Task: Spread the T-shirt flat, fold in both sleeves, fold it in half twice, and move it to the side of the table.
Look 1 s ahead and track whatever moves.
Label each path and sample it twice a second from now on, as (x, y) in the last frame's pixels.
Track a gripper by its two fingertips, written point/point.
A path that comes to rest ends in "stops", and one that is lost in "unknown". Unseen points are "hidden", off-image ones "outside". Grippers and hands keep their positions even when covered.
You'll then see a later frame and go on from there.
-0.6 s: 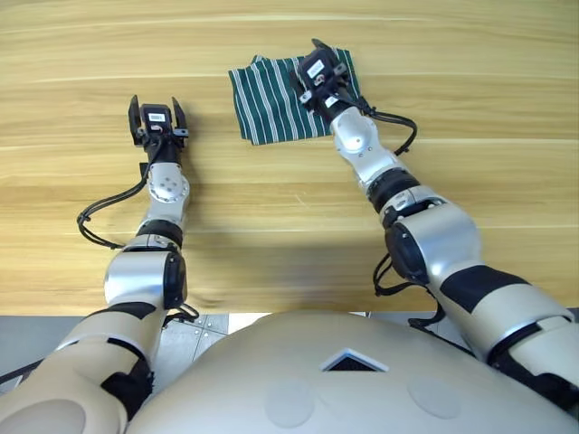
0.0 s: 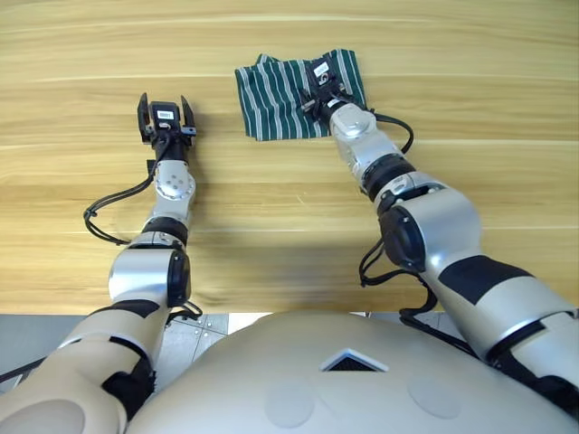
green striped T-shirt: (301, 97) (462, 94) (519, 131)
left gripper: (145, 92)/(182, 95) (142, 97)/(180, 99) (84, 122)/(121, 113)
right gripper: (300, 89)/(308, 66) (464, 97)/(482, 84) (517, 118)/(535, 116)

